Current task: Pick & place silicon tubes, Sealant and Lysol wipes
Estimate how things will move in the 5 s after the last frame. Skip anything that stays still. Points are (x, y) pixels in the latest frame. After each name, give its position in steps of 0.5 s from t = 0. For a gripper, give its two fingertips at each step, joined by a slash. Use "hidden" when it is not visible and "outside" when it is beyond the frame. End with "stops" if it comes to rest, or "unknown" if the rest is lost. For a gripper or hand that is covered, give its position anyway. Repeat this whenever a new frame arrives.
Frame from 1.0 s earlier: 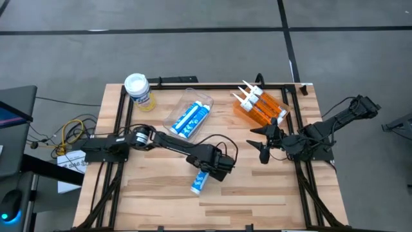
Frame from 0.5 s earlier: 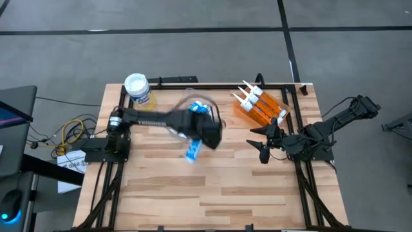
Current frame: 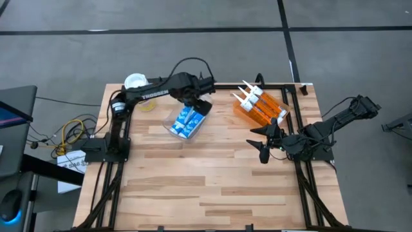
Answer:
blue and white silicone tube: (192, 108) (192, 114) stops
robot's left gripper: (190, 103)/(196, 107) (191, 109)/(196, 114) (188, 112)/(195, 118) (185, 104)/(193, 112) (175, 89)/(184, 97) (167, 113)/(173, 120) (157, 111)/(162, 118) (158, 118)/(161, 125) (156, 118)/(160, 124) (157, 117)/(159, 123) (160, 119)/(162, 126)
robot's right gripper: (246, 140)/(250, 131) (246, 140)/(250, 131) (246, 140)/(250, 131) (246, 140)/(250, 131) (254, 134)/(257, 125) (261, 140)/(261, 130) (269, 137)/(268, 127) (266, 140)/(265, 130) (266, 143)/(264, 133) (275, 150)/(269, 140) (272, 153)/(267, 143)

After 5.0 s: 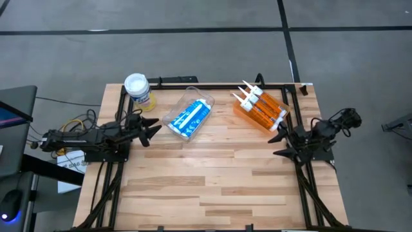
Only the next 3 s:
robot's right gripper: (272, 153)/(267, 143) (265, 155)/(261, 146) (263, 153)/(260, 144) stops

